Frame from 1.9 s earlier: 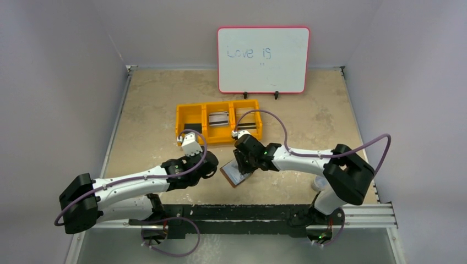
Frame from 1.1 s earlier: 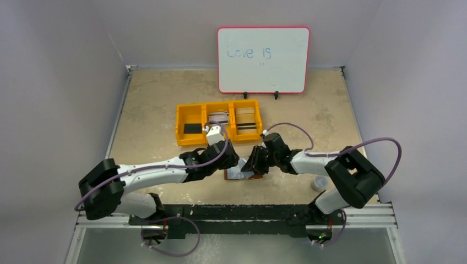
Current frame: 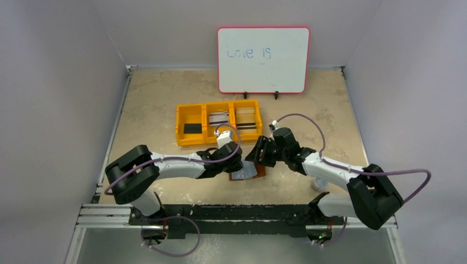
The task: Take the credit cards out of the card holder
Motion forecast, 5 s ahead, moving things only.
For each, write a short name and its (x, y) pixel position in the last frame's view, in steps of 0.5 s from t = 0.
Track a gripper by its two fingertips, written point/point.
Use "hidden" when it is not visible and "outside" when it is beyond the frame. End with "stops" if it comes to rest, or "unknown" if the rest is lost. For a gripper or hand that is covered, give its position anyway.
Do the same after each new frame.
robot's left gripper: (240, 164)/(242, 164) (241, 164)/(243, 164) (240, 164)/(242, 163) (239, 159)/(242, 158) (234, 161)/(236, 161) (231, 165)/(232, 165) (238, 161)/(239, 161) (250, 157)/(252, 157) (249, 159)/(250, 158) (237, 149)/(242, 148) (225, 167)/(233, 166)
robot's right gripper: (246, 159)/(255, 162) (244, 167)/(257, 164) (249, 170)/(255, 168) (252, 166)/(252, 166) (244, 167)/(244, 167) (244, 168)/(244, 168) (244, 166)/(247, 169) (256, 156)/(258, 156) (251, 165)/(251, 165) (248, 169)/(249, 169) (243, 169)/(245, 170)

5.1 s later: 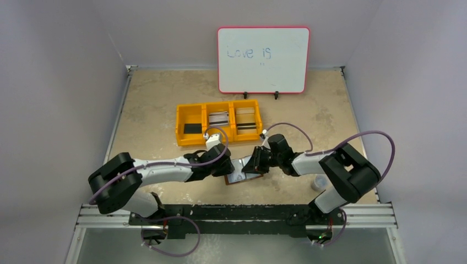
robot's left gripper: (227, 169)/(233, 168) (231, 165)/(232, 165) (230, 164)/(231, 164) (229, 166)/(230, 166) (229, 166)/(229, 166) (229, 166)/(230, 166) (225, 166)/(226, 166) (223, 162)/(229, 161) (238, 161)/(244, 160) (236, 164)/(240, 163) (236, 163)/(239, 163)
robot's right gripper: (242, 170)/(244, 171) (242, 171)/(242, 171) (243, 169)/(243, 169) (246, 167)/(246, 167) (246, 168)/(247, 169) (244, 165)/(245, 166) (246, 163)/(246, 163) (249, 163)/(249, 163) (249, 163)/(249, 163) (251, 163)/(251, 163) (256, 160)/(256, 160)

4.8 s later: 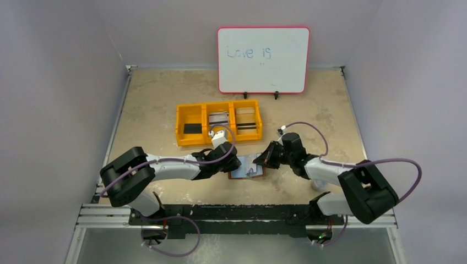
silver credit card: (251, 165) (253, 160) (252, 138) (239, 115) (221, 106) (218, 117) (218, 118) (218, 118) hidden hidden hidden
robot's left gripper: (236, 164)/(239, 163) (233, 162)/(238, 161) (214, 146)/(222, 143) (189, 145)/(201, 139) (182, 146)/(194, 139) (174, 147)/(185, 140) (171, 148)/(182, 141) stops
robot's right gripper: (254, 161)/(254, 161) (256, 156)/(256, 156) (255, 136)/(255, 136) (238, 114)/(238, 114) (225, 106)/(225, 106) (219, 114)/(219, 114) (219, 113)/(219, 113) (219, 114)/(219, 112) (215, 117)/(215, 116) (210, 123)/(210, 123) (216, 131)/(216, 131)

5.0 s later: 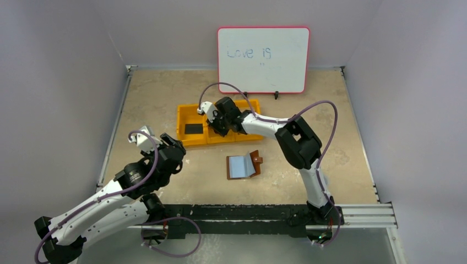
robot's left gripper: (169, 149)/(180, 142) (169, 149)/(180, 142) (170, 151)/(181, 143) (170, 151)/(181, 143) (170, 151)/(181, 143) (175, 149)/(186, 142) (182, 153)/(195, 145) (195, 159)/(208, 153) (186, 157)/(197, 150) (181, 159)/(193, 151) (181, 159)/(193, 151)
robot's right gripper: (216, 131)/(216, 131) (217, 118)/(217, 118) (216, 125)/(216, 125) (217, 122)/(217, 122) (216, 119)/(216, 119) (221, 141)/(223, 139) (236, 166)/(238, 166) (241, 163)/(243, 162) (225, 166)/(237, 161) (231, 170)/(244, 164) (233, 170)/(238, 168)

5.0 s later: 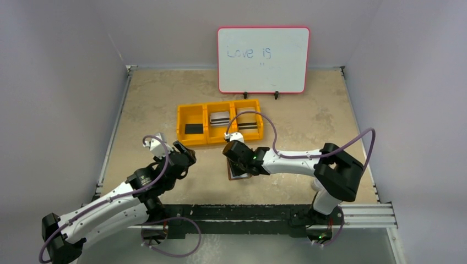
robot's left gripper: (181, 159)/(193, 151) (184, 160)/(196, 152) (189, 160)/(201, 153) (193, 161)/(205, 155) (211, 158)/(222, 154) (231, 162)/(240, 159) (243, 162)/(250, 160) (252, 161)/(258, 159) (257, 167)/(260, 166) (256, 167)/(259, 166) (251, 163)/(256, 162)
robot's right gripper: (233, 170)/(238, 168) (234, 171)/(243, 168) (232, 171)/(241, 168) (235, 170)/(236, 170) (242, 171)/(242, 171) (238, 172)/(238, 172) (240, 171)/(244, 171) (260, 163)/(264, 164) (259, 167)/(259, 167) (256, 179)/(256, 179) (253, 175)/(253, 175)

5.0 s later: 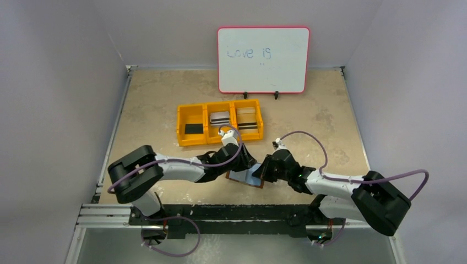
robot's left gripper: (250, 162)/(256, 161) (226, 161)/(237, 159) (232, 169)/(239, 167) (235, 169)/(240, 168) (237, 169)/(242, 168) (236, 169)/(240, 168) (237, 168)/(238, 168) stops
robot's right gripper: (253, 174)/(253, 174) (253, 170)/(254, 170) (249, 167)/(250, 167) (251, 168)/(254, 169) (251, 168)/(254, 169) (249, 167)/(249, 167) (250, 168)/(250, 168) (254, 169)/(254, 169) (247, 168)/(249, 170) stops

